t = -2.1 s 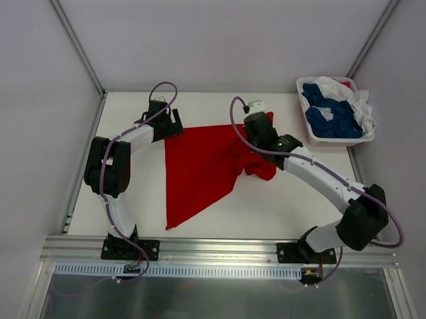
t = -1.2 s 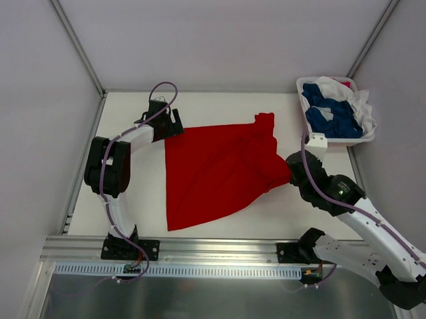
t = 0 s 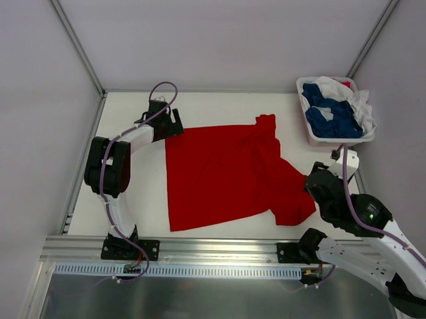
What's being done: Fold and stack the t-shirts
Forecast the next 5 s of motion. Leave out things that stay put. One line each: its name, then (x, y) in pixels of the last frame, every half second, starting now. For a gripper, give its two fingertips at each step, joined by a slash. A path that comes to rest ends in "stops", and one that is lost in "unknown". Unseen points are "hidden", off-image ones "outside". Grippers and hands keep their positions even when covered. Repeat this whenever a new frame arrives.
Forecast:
red t-shirt: (230, 175) (230, 175) (230, 175) (230, 175) (230, 174) (215, 171) (199, 168) stops
robot's left gripper: (165, 136)/(182, 131) (173, 133)/(190, 129) (166, 138)/(184, 134) (162, 138)/(181, 135) (171, 137)/(171, 137) (147, 135)/(147, 135) (125, 134)/(130, 133) (135, 139)/(156, 136) (145, 163)/(166, 159) (146, 191)/(166, 185) (147, 209)/(165, 204)
robot's right gripper: (312, 176)/(328, 180) (307, 171)/(323, 175) (301, 167)/(318, 170) (301, 166)/(318, 169) (302, 167)/(318, 169) (298, 166)/(315, 168) (293, 165)/(311, 167) (280, 165)/(298, 166) (281, 171)/(299, 173) stops

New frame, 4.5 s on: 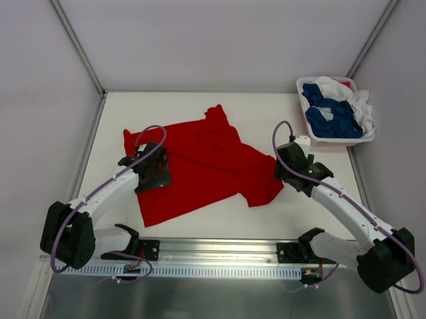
red t-shirt: (196, 167) (196, 167) (196, 167) (196, 167) (196, 167) (196, 167) (196, 167) (196, 167) (197, 166) (203, 155) (209, 144)
robot's left gripper: (145, 189)/(166, 184) (146, 208)/(165, 202) (141, 222)/(159, 216) (142, 222)/(155, 216) (152, 219)/(152, 219) (153, 219)/(153, 219) (153, 219)/(153, 219) (153, 220)/(153, 219) (153, 219)/(153, 218) (163, 167)/(164, 167) (128, 131)/(128, 130)
robot's right gripper: (282, 173)/(299, 175) (280, 171)/(297, 173) (281, 168)/(297, 171) (280, 167)/(297, 169) (282, 164)/(299, 167) (276, 184)/(292, 187) (272, 186)/(286, 188) (268, 189)/(275, 189) (270, 187)/(270, 187) (277, 143)/(277, 143) (293, 122)/(293, 122)

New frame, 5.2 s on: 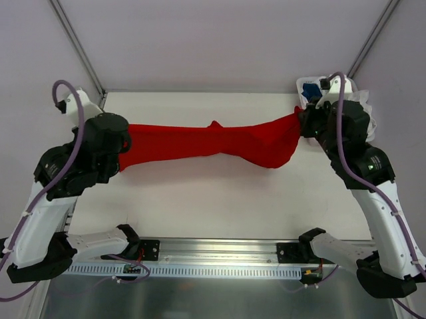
red t-shirt: (210, 141) (200, 144) (202, 135) (211, 105) (211, 78) (210, 76) (209, 73) (208, 67) (203, 67) (199, 69) (199, 75)
robot's left gripper: (110, 124)/(111, 124) (75, 113)/(76, 113) (109, 64)/(109, 64) (116, 28)/(116, 28) (89, 30)/(89, 30) (101, 26)/(102, 26) (111, 31)/(112, 31) (110, 24)/(110, 24) (106, 22)/(106, 22) outside outside
robot's right gripper: (302, 113)/(302, 113) (317, 97)/(317, 97) (293, 76)/(293, 76) (293, 46)/(293, 46) (318, 27)/(318, 27) (324, 2)/(324, 2) (300, 19)/(300, 19) (300, 17)/(300, 17) (298, 14)/(298, 14) outside outside

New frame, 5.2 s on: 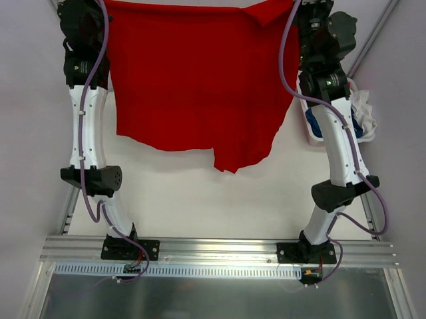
red t-shirt: (201, 78) (211, 71) (203, 58) (197, 69) (202, 81) (210, 75) (210, 54) (216, 103) (210, 138) (207, 157) (206, 159)
robot's left gripper: outside (115, 20)/(115, 20) outside outside outside (119, 19)/(119, 19) (108, 5)/(109, 5) (121, 83)/(121, 83) (123, 103)/(123, 103) (131, 139)/(132, 138) (135, 163)/(135, 163)
robot's right gripper: outside (297, 8)/(297, 8) outside outside outside (295, 10)/(295, 10) (294, 2)/(294, 2) (278, 69)/(278, 69) (274, 88)/(274, 88) (259, 131)/(259, 131) (243, 155)/(243, 155)

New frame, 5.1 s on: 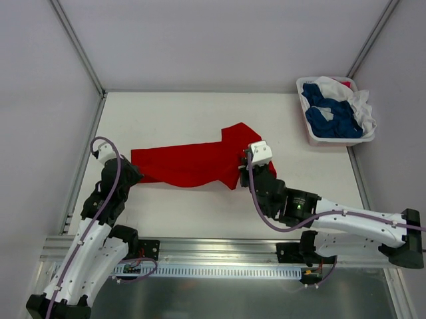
red t-shirt: (206, 159) (209, 168) (210, 173) stops
robot's left gripper: (136, 166)/(136, 166) (132, 185)/(146, 177) (131, 176)/(147, 166) (140, 153)/(155, 144) (138, 145)/(151, 137) (128, 145)/(140, 138) (126, 151)/(136, 144) (131, 151)/(141, 144) (134, 151)/(139, 147) stops
robot's right gripper: (242, 158)/(242, 158) (233, 174)/(245, 171) (241, 159)/(257, 156) (252, 133)/(266, 133) (257, 123)/(268, 125) (264, 114)/(273, 118) (274, 113)/(282, 118) (273, 113)/(282, 117) (275, 113)/(284, 117) (276, 115)/(284, 119) (275, 117)/(283, 121)

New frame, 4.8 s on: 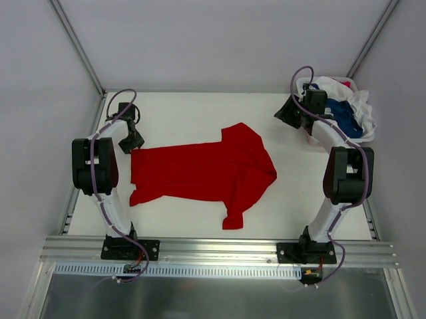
red t-shirt: (210, 173) (210, 173) (210, 173) (210, 173) (210, 173) (210, 172) (209, 154) (209, 140) stops
robot's left gripper: (130, 152)/(137, 148) (132, 151)/(137, 148) (134, 150)/(135, 150) (134, 150)/(135, 150) (135, 150)/(135, 150) (135, 150)/(135, 150) (133, 131)/(134, 131) (138, 119)/(138, 119) (130, 126)/(148, 117) (128, 125)/(148, 116) (134, 157)/(155, 149)
robot's right gripper: (276, 115)/(284, 120) (276, 117)/(283, 122) (270, 114)/(278, 119) (262, 122)/(268, 128) (254, 132)/(259, 137) (256, 134)/(256, 134) (260, 107)/(260, 107) (267, 103)/(267, 103) (265, 106)/(272, 111) (267, 108)/(275, 112) (249, 142)/(258, 145)

